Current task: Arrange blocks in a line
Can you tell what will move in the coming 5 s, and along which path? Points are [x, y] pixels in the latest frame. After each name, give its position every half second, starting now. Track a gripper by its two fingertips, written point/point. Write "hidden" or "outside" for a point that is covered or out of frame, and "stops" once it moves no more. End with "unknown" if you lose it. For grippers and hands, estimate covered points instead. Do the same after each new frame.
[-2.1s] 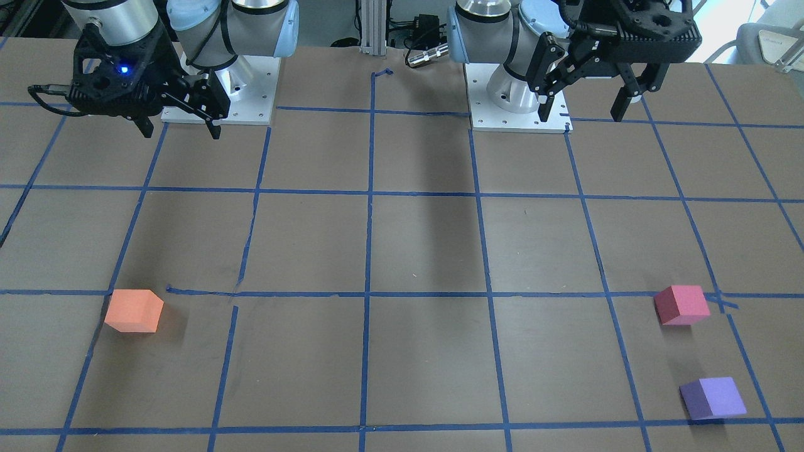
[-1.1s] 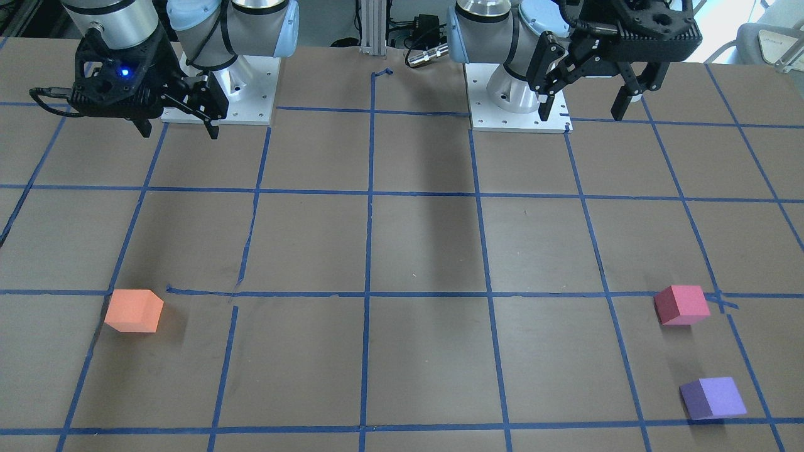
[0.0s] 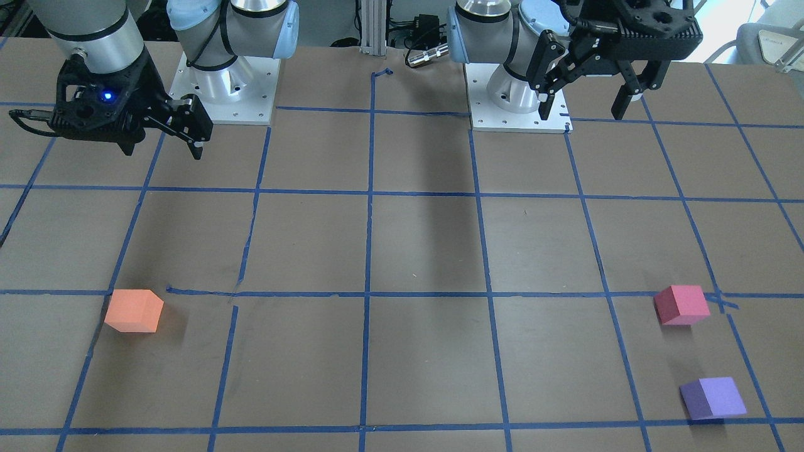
orange block: [134, 310] [134, 310] [134, 310] [134, 310] [134, 310] [134, 310] [133, 310] [135, 310] [220, 315] [305, 319] [374, 323]
robot's right gripper: [197, 155]/[134, 151] [187, 181]/[125, 177] [156, 249]/[95, 249] [150, 306]/[92, 307] [150, 317]/[96, 317] [154, 316]/[102, 316] [158, 317]/[111, 316] [149, 316]/[116, 315] [228, 314]/[194, 311] [341, 320]/[308, 317] [389, 323]/[359, 321]

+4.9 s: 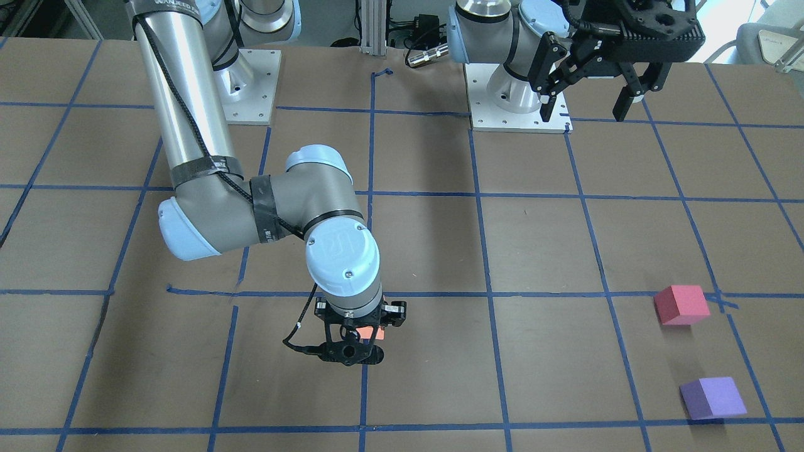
orange block: [367, 323] [392, 325] stops
robot's left gripper: [613, 119]/[546, 120] [614, 119]/[547, 120] [614, 128]/[548, 129] [613, 148]/[551, 153] [569, 221]/[512, 228] [525, 286]/[470, 286] [490, 339]/[435, 335] [432, 351]/[378, 345] [419, 336]/[370, 329] [421, 327]/[374, 321] [420, 328]/[373, 323]
robot's right gripper: [379, 322]/[348, 321] [405, 326]/[376, 325] [418, 331]/[373, 330] [402, 307]/[348, 304] [301, 247]/[238, 244] [253, 177]/[185, 176] [250, 154]/[185, 154] [246, 153]/[183, 151] [239, 156]/[178, 154] [231, 156]/[170, 154] [224, 160]/[163, 156]

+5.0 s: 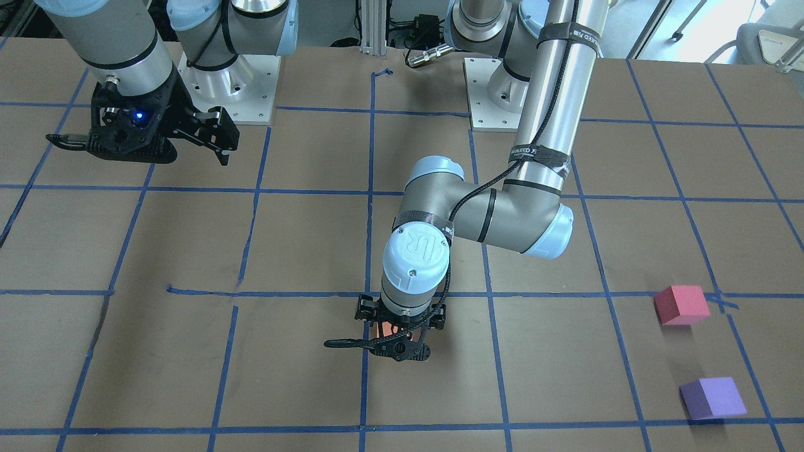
orange block: [394, 325] [394, 324] [393, 322] [444, 330] [547, 348] [649, 365] [706, 361] [715, 352] [704, 346] [698, 345] [697, 345]
robot's left gripper: [420, 328]/[373, 323] [417, 330]/[372, 326] [403, 328]/[375, 325] [413, 331]/[384, 329] [509, 356]/[478, 359] [659, 365]/[630, 370] [727, 358]/[697, 359] [727, 351]/[700, 352] [715, 346]/[689, 345] [707, 346]/[682, 346] [709, 346]/[679, 346]
robot's right gripper: [224, 160]/[163, 156] [221, 161]/[160, 157] [216, 161]/[154, 156] [219, 161]/[157, 157] [227, 170]/[166, 168] stops

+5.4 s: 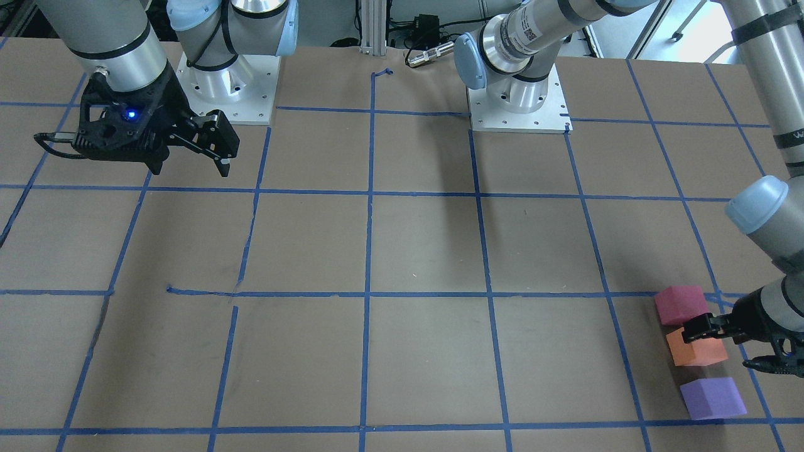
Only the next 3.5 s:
robot's left gripper: [730, 339]/[685, 338] [743, 283]/[693, 281] [740, 198]/[683, 194] [638, 177]/[574, 169] [551, 155]/[487, 148] [538, 146]/[475, 137] [540, 139]/[477, 131] [541, 138]/[477, 129]

